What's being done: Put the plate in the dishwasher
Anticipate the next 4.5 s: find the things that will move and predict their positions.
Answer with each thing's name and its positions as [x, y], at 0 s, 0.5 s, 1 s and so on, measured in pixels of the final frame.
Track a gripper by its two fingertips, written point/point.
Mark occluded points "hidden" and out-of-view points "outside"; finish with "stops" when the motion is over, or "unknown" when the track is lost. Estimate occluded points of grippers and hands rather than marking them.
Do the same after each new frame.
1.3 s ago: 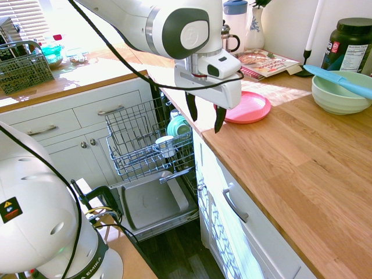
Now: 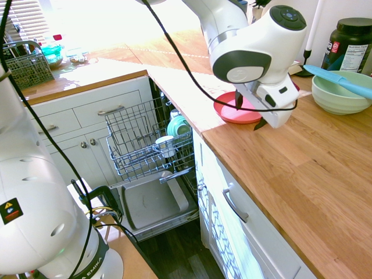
pink plate: [242, 107] [242, 107] [241, 106] [221, 81] [201, 56] [182, 49] [165, 78] [148, 108] [139, 125] [137, 130]
robot gripper: [238, 110]/[254, 130] [241, 113]/[253, 128] [244, 116]/[252, 125] [230, 83]/[236, 89] [216, 50]/[220, 53] [199, 37]/[201, 38] [173, 63]/[176, 63] [148, 90]/[151, 89] [134, 108]/[136, 107] [131, 113]/[134, 112]

